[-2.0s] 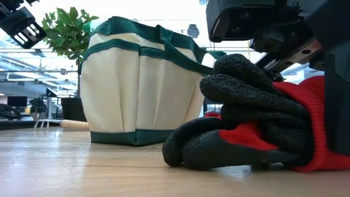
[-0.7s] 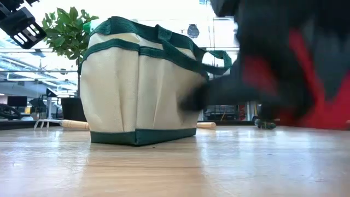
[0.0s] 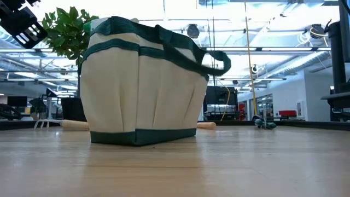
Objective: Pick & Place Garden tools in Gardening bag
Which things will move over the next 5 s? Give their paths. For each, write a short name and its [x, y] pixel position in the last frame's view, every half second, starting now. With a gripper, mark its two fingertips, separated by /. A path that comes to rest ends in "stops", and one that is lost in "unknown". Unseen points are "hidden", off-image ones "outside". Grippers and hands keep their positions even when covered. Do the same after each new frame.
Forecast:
red and black gardening gloves: hidden [145, 1] [145, 9] [147, 13] [149, 19] [153, 29] [154, 37] hidden hidden hidden hidden
robot's left gripper: [42, 7]/outside [43, 4]/outside [43, 4]/outside [43, 4]/outside [42, 4]/outside [42, 4]/outside [42, 4]/outside [43, 4]/outside [49, 7]/outside [56, 11]/outside [56, 12]/outside
robot's right gripper: outside outside/[134, 0] [140, 19]/[144, 24] [142, 23]/[147, 32] [142, 23]/[151, 38] [144, 27]/[154, 42] [159, 37]/[168, 53] [179, 15]/[187, 28] [224, 49]/[235, 50] [228, 58]/[236, 57] [231, 62]/[231, 58]

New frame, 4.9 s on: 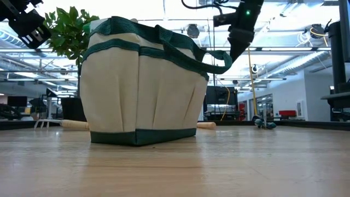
robot's right gripper: [231, 62]/[233, 58] [228, 64]/[226, 60] [229, 67]/[223, 64] [248, 86]/[236, 83] [265, 108]/[249, 103] [265, 112]/[249, 107] [263, 116]/[249, 112] [261, 127]/[246, 123] [261, 128]/[247, 124] [259, 128]/[252, 126] [257, 126]/[255, 125]

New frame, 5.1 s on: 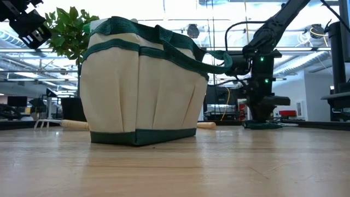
green-handled pruning shears: [268, 125] [249, 97] [224, 59] [212, 19] hidden hidden hidden hidden [173, 16] [175, 31] [176, 32]
robot's right gripper: [255, 123]/[254, 123] [237, 92]/[237, 92] [215, 54]/[215, 55] [207, 24]/[207, 27] outside outside outside outside [168, 15]/[168, 19] [171, 34]/[170, 37] [172, 36]/[171, 40]

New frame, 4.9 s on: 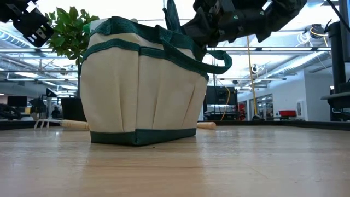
robot's left gripper: [60, 13]/outside [60, 13]/outside [60, 13]/outside [60, 13]/outside [60, 13]/outside [62, 14]/outside [62, 14]/outside [64, 8]/outside [64, 8]/outside [66, 9]/outside [69, 9]/outside
robot's right gripper: [171, 34]/[170, 38] [173, 39]/[172, 47] [173, 39]/[173, 48] [172, 37]/[175, 44] [190, 54]/[196, 59] [198, 68]/[204, 77] [200, 69]/[202, 74] [197, 53]/[198, 56] [205, 65]/[203, 63] [210, 85]/[204, 80] [216, 105]/[208, 101]

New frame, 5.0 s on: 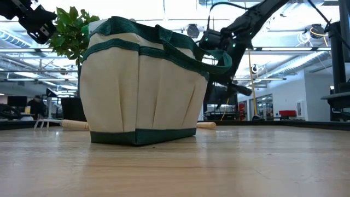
wooden-handled trowel: [192, 125] [192, 125] [192, 125] [192, 125] [192, 125] [196, 125] [199, 125] [200, 109] [196, 68] [192, 27] [185, 6]
robot's left gripper: [69, 9]/outside [70, 4]/outside [70, 4]/outside [70, 4]/outside [70, 4]/outside [70, 4]/outside [70, 4]/outside outside outside outside outside
robot's right gripper: [216, 105]/[208, 101] [210, 101]/[204, 97] [201, 95]/[204, 97] [204, 97]/[210, 101] [204, 105]/[211, 109] [206, 120]/[213, 122] [214, 127]/[217, 127] [214, 108]/[216, 108] [217, 62]/[218, 62] [205, 35]/[206, 35] [200, 16]/[200, 14]

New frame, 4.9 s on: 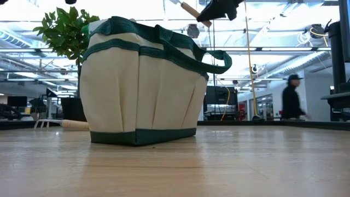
wooden-handled trowel: [185, 7] [185, 0] [174, 8] [172, 5] [169, 0] [167, 0] hidden [164, 0] [152, 4] [147, 6] [142, 1]
robot's left gripper: outside outside outside outside outside [182, 2]/outside [186, 9]/outside outside [176, 10]/[178, 4] [174, 13]/[177, 9] outside
robot's right gripper: [201, 19]/[201, 18] [199, 7]/[199, 4] [191, 11]/[189, 7] [188, 8]/[186, 3] [187, 2]/outside outside outside outside [192, 6]/outside [201, 10]/[204, 3] outside

